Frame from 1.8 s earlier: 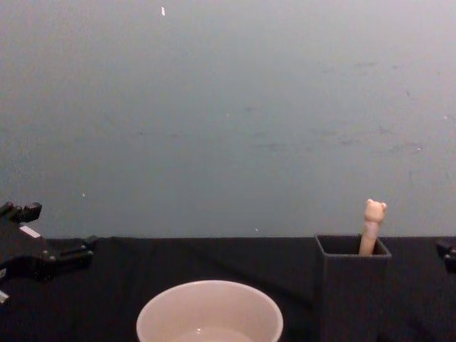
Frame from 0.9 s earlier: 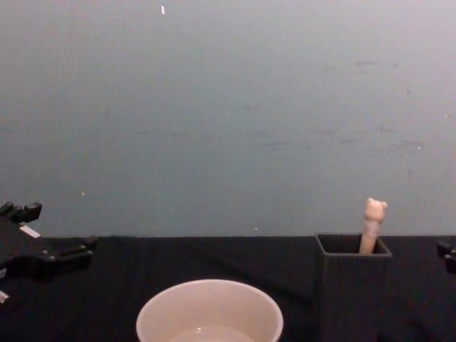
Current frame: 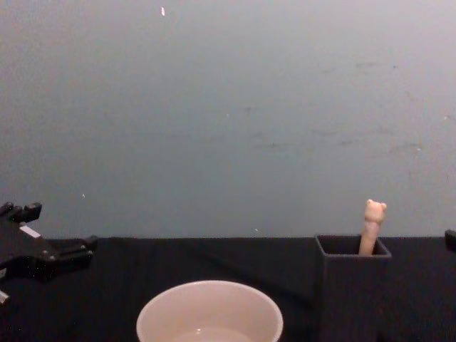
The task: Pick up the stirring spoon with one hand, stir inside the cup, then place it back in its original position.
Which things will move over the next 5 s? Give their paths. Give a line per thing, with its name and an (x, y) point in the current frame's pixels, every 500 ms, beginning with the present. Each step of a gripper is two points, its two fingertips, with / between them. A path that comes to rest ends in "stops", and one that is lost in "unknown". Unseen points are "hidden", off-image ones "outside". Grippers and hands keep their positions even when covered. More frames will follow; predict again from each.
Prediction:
spoon with bear-shaped handle: (362, 271) (362, 271) (362, 271) (362, 271) (362, 271) (362, 271) (364, 270) (366, 270) (369, 267) (372, 246) (382, 190)
robot's right gripper: (453, 239)/outside (431, 243)/outside (382, 234)/(427, 213) (357, 225)/(401, 209) (352, 223)/(395, 209) (352, 223)/(395, 208) (358, 220)/(389, 210) (370, 217)/(381, 213) (371, 217)/(381, 213) (379, 189)/(389, 188) (399, 124)/(409, 124)

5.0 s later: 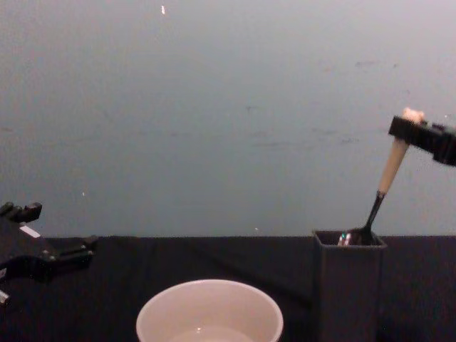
spoon with bear-shaped handle: (382, 190) (368, 131) (309, 166) (257, 205) (232, 264) (201, 294) (197, 279) (225, 269) (241, 276) (226, 275) (206, 271)
robot's right gripper: (399, 124)/(409, 124) (390, 69)/(400, 70) (318, 81)/(327, 82) (261, 140)/(270, 137) (227, 196)/(237, 190) (192, 228)/(202, 220) (183, 224)/(193, 217) (217, 210)/(227, 204) (237, 212)/(246, 206) (209, 227)/(219, 219) (174, 220)/(186, 213)

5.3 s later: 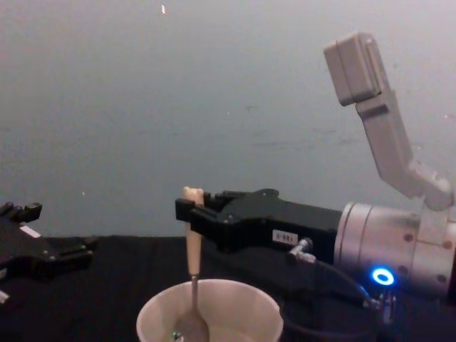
spoon with bear-shaped handle: (193, 269) (203, 275) (212, 282) (222, 289) (223, 282) (225, 275) (238, 275) (229, 288) (212, 289) (211, 277) (239, 273)
robot's right gripper: (185, 208)/(196, 202) (218, 201)/(229, 196) (241, 208)/(251, 202) (211, 221)/(221, 215) (175, 227)/(186, 221) (203, 214)/(214, 209) (235, 214)/(245, 209) (225, 225)/(235, 219) (183, 234)/(194, 228) (201, 215)/(212, 210) (235, 215)/(245, 210)

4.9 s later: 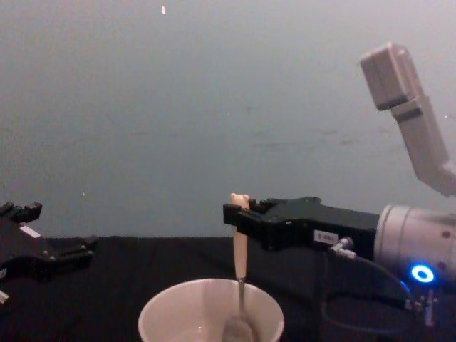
spoon with bear-shaped handle: (240, 272) (236, 276) (238, 270) (250, 251) (286, 201) (321, 151) (369, 146) (370, 181) (361, 228) (356, 248) (357, 251)
robot's right gripper: (232, 213)/(242, 209) (228, 212)/(238, 207) (231, 208)/(242, 204) (244, 190)/(255, 187) (274, 136)/(284, 135) (331, 85)/(340, 85) (381, 80)/(391, 80) (380, 115)/(389, 115) (363, 167)/(373, 165) (359, 190)/(368, 189) (359, 194)/(369, 192)

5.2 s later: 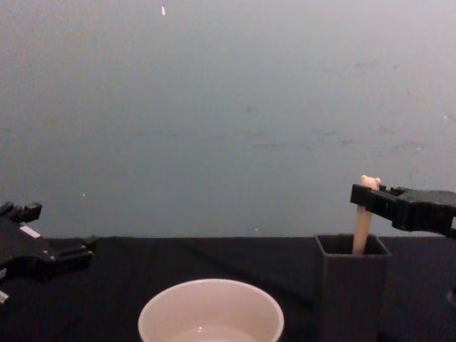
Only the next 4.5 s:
spoon with bear-shaped handle: (358, 252) (361, 265) (363, 271) stops
robot's right gripper: (359, 194)/(369, 192) (356, 193)/(370, 191) (345, 194)/(379, 189) (341, 193)/(385, 186) (403, 149)/outside (427, 239)/outside stops

